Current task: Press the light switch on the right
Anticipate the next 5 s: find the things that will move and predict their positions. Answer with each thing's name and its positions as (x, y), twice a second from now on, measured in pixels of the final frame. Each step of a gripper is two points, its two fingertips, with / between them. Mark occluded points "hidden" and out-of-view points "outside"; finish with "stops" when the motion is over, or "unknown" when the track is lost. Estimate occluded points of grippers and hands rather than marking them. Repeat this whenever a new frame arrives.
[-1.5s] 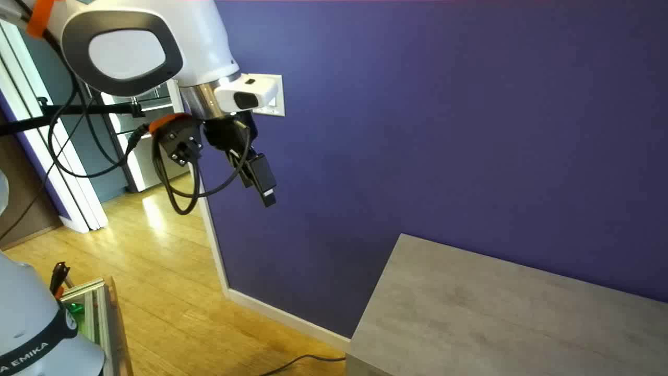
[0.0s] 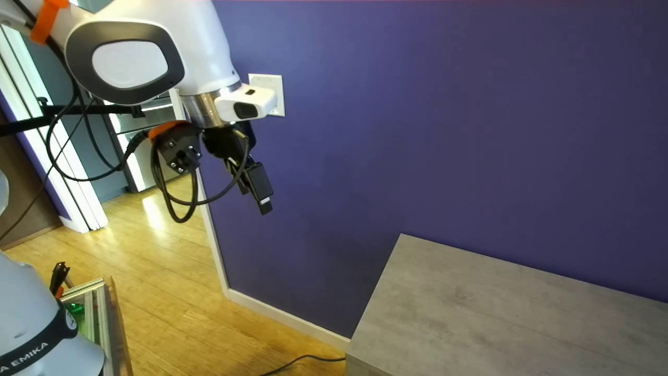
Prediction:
gripper: (267, 211)/(248, 194) (264, 207)/(246, 189) (226, 169)/(209, 148) (218, 135)/(204, 110) (222, 128)/(208, 102) (236, 118)/(221, 94) (241, 100)/(231, 89) (241, 97)/(240, 97) (251, 97)/(251, 97) (253, 96)/(253, 96) (256, 102)/(255, 101)

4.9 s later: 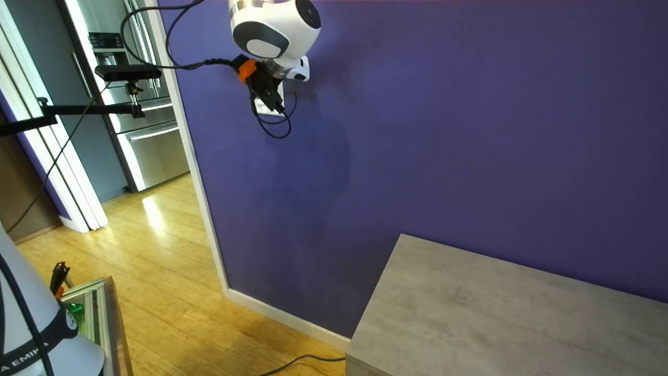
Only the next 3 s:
gripper: (253, 100)/(253, 100) (262, 102)/(262, 102) (265, 102)/(265, 102) (268, 103)/(268, 103) (255, 109)/(254, 109) (253, 96)/(244, 87) (254, 67)/(230, 62)

